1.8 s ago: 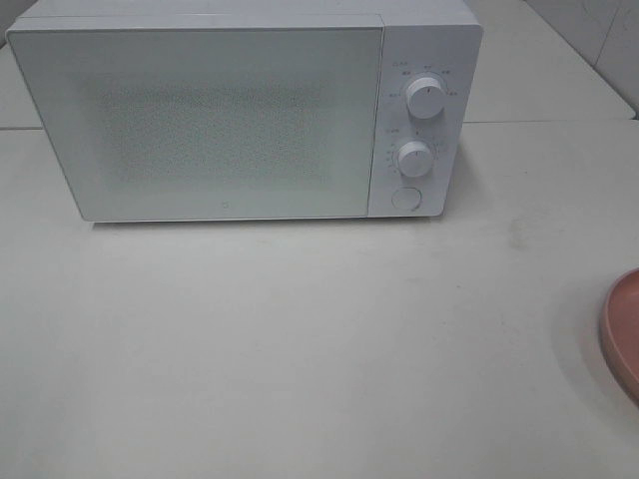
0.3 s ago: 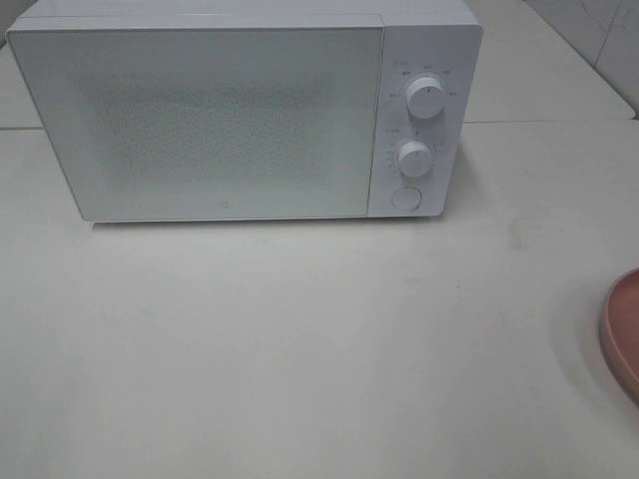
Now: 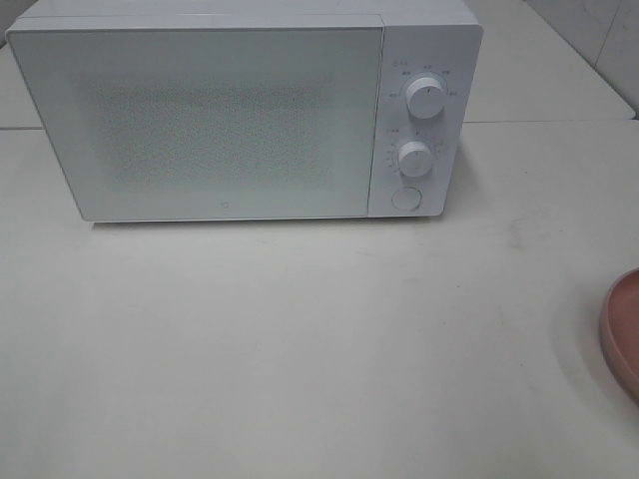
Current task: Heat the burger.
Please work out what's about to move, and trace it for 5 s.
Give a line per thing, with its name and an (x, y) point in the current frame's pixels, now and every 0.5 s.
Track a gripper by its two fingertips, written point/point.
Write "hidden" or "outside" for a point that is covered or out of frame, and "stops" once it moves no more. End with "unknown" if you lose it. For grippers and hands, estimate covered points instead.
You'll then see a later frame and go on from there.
black robot gripper: outside (597, 168)/(600, 148) (546, 144)/(549, 125) (522, 172)/(526, 155) (464, 205)/(468, 189) (420, 231)/(425, 216) (425, 228)/(432, 219) (442, 224)/(446, 226) (444, 227)/(445, 238) (426, 224)/(427, 235) (407, 222)/(408, 233)

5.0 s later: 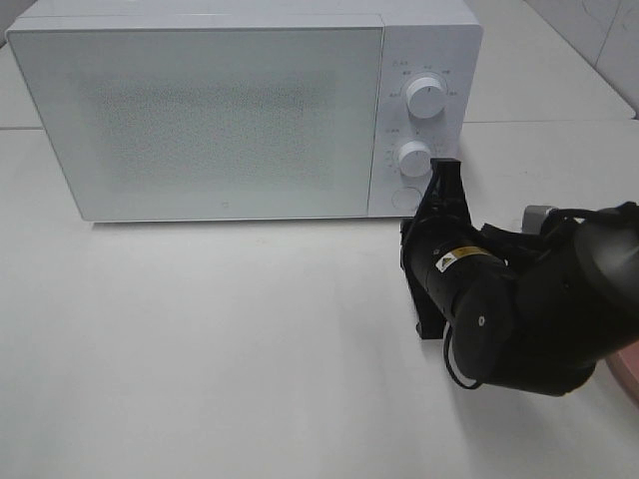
white microwave door: (207, 122) (207, 122) (207, 122) (207, 122) (207, 122) (202, 136) (186, 168) (153, 192) (130, 210) stops
black robot gripper: (407, 222)/(408, 233) (404, 199)/(405, 208) (402, 197)/(403, 205) (402, 197)/(403, 205) (404, 195)/(405, 203) (404, 194)/(405, 202) (404, 194)/(405, 202) (404, 192)/(405, 200) (406, 194)/(407, 202) (418, 208)/(420, 217) (423, 254)/(427, 261)

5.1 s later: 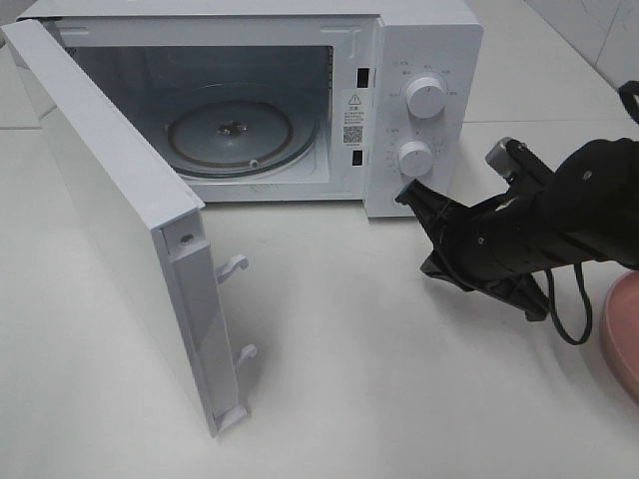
black robot gripper: (423, 265)/(428, 271) (445, 288)/(452, 289) (494, 298)/(524, 291) (542, 308)/(595, 294) (566, 339)/(630, 315) (558, 370)/(634, 335) (580, 377)/(631, 349) (612, 373)/(629, 357) (629, 376)/(636, 361) (624, 374)/(636, 360) (622, 363)/(636, 349)

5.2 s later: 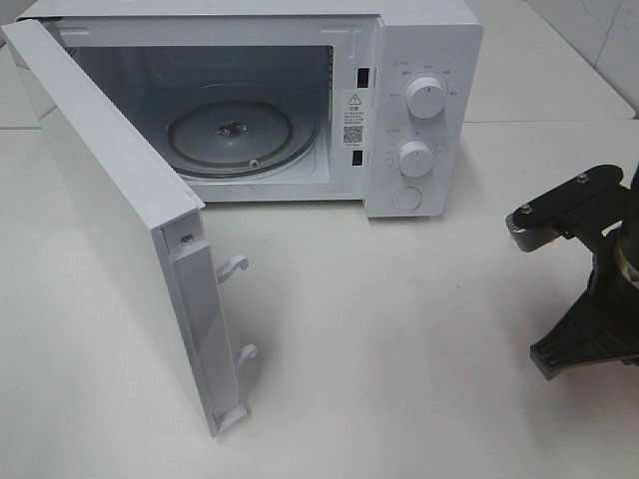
pink plate: hidden (634, 267) (599, 268) (555, 269) (511, 263) (465, 247) (436, 224) (404, 249) (363, 249) (321, 226) (292, 209)
burger: hidden hidden hidden hidden (516, 199) (462, 180) (426, 157) (387, 193) (344, 201) (305, 185) (273, 172)
black robot gripper: (624, 357)/(637, 344) (628, 330)/(635, 312) (614, 329)/(620, 308) (595, 334)/(601, 312) (570, 330)/(575, 307) (534, 310)/(539, 289) (510, 280)/(516, 260) (477, 299)/(483, 280) (428, 296)/(434, 279) (374, 269)/(380, 253) (337, 248)/(343, 233)

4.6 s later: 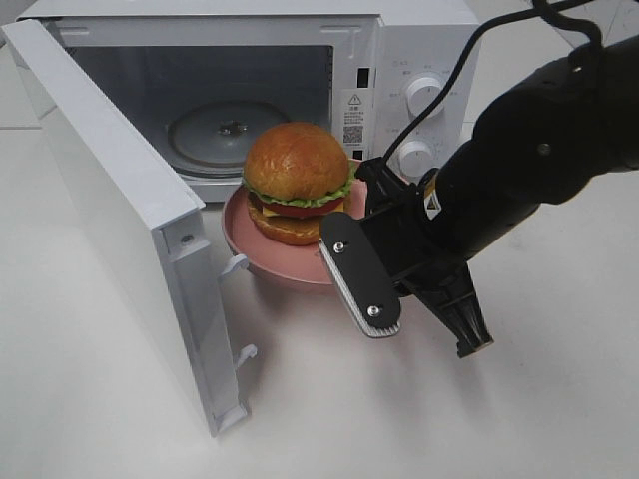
pink plate: (313, 223) (287, 206) (260, 188) (248, 175) (245, 164) (242, 152) (237, 142) (235, 135) stops
burger: (298, 183) (267, 169) (236, 155) (223, 142) (222, 128) (220, 115) (217, 105) (217, 99) stops
black robot gripper: (364, 264)/(370, 249) (330, 244)/(336, 229) (296, 223)/(301, 209) (276, 207)/(281, 194) (266, 195)/(270, 182) (256, 182)/(260, 170) (248, 170)/(252, 158) (244, 163)/(248, 151) (243, 162)/(247, 148) (243, 164)/(245, 146) (243, 165)/(244, 133)

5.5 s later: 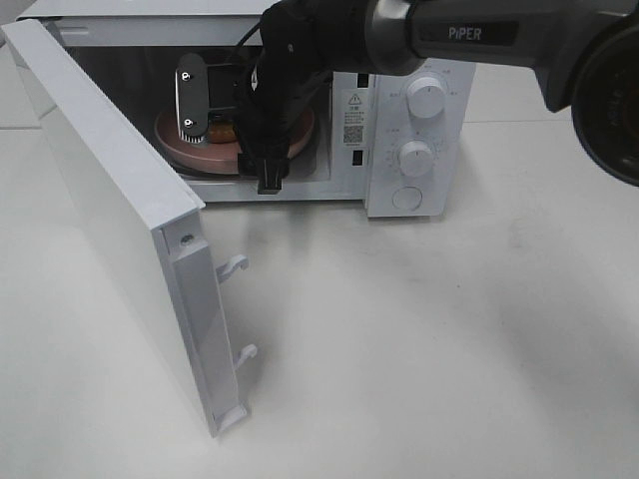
black robot gripper: (243, 165)/(243, 115) (249, 180)/(248, 120) (264, 187)/(264, 125) (288, 202)/(288, 135) (314, 217)/(316, 144) (343, 232)/(347, 155) (378, 249)/(385, 168) (423, 271)/(433, 180) (499, 297)/(517, 196) (594, 321)/(624, 215) outside

